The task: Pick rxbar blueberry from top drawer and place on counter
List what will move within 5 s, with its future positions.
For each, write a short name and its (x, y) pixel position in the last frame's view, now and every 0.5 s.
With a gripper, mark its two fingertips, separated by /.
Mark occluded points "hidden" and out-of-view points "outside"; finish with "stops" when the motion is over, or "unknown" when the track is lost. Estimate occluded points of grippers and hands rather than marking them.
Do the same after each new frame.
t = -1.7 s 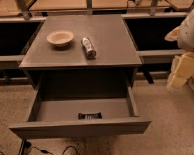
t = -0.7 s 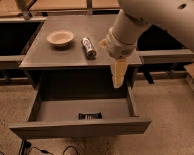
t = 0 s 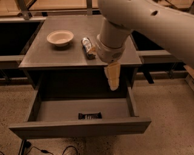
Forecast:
robot gripper with yellow fingers: (89, 52)/(114, 90) (72, 69)/(107, 95) (66, 81)/(104, 97) (65, 90)/(105, 98) (65, 100)/(105, 99) (73, 109)/(111, 112) (75, 112)/(113, 117) (74, 112)/(111, 117) (74, 114)/(110, 117) (74, 116)/(110, 117) (73, 118)/(109, 117)

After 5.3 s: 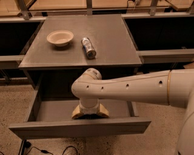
dark blue snack bar: (90, 117) (90, 117) (90, 117) (90, 117) (91, 117) (93, 117) (96, 116) (110, 101) (115, 94) (116, 87) (118, 66)
robot gripper with yellow fingers: (72, 119)/(109, 117) (74, 119)/(109, 117) (75, 119)/(110, 116) (76, 119)/(107, 118) (80, 119)/(104, 118) (84, 118)/(103, 117) (87, 116)/(106, 115) (100, 100)/(120, 99) (105, 92)/(125, 92) (106, 85)/(126, 85) (109, 64)/(128, 65)

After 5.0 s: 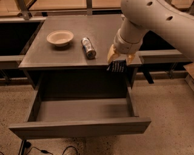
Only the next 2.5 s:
dark blue snack bar: (118, 66) (118, 55) (119, 48) (119, 49) (118, 51) (118, 53)
robot gripper with yellow fingers: (109, 64)/(128, 65) (110, 52)/(129, 53) (112, 45)/(129, 46) (107, 44)/(133, 45) (103, 42)/(136, 45) (100, 41)/(139, 45)

